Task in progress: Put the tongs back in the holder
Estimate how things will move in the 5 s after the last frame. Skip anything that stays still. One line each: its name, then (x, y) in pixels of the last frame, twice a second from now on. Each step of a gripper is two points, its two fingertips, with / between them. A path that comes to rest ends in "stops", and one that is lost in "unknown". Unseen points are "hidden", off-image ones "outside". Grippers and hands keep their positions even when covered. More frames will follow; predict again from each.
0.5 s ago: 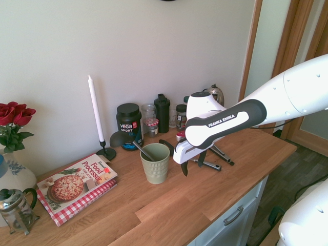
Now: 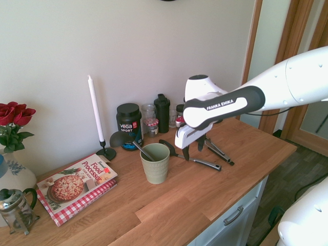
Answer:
black and steel tongs: (211, 146) (211, 146) (211, 146) (211, 146) (211, 146) (212, 146) (209, 138) (200, 116) (191, 108) (165, 113) (153, 121)
robot gripper: (188, 161)/(200, 151) (191, 152)/(202, 143) (195, 144)/(204, 136) (196, 146)/(204, 138) (198, 146)/(204, 140) (200, 145)/(203, 142) (200, 136)/(202, 134) (197, 110)/(199, 108) (188, 102)/(190, 100) (161, 107)/(164, 105) (149, 116)/(152, 114)

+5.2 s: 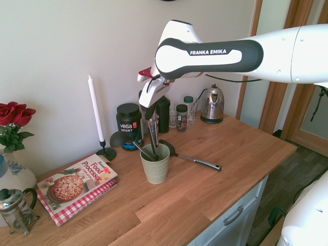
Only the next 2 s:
black and steel tongs: (151, 126) (153, 136) (151, 140) (147, 142) (143, 143)
robot gripper: (147, 120)/(150, 118) (149, 130)/(152, 127) (150, 133)/(154, 130) (151, 133)/(156, 129) (152, 133)/(159, 128)

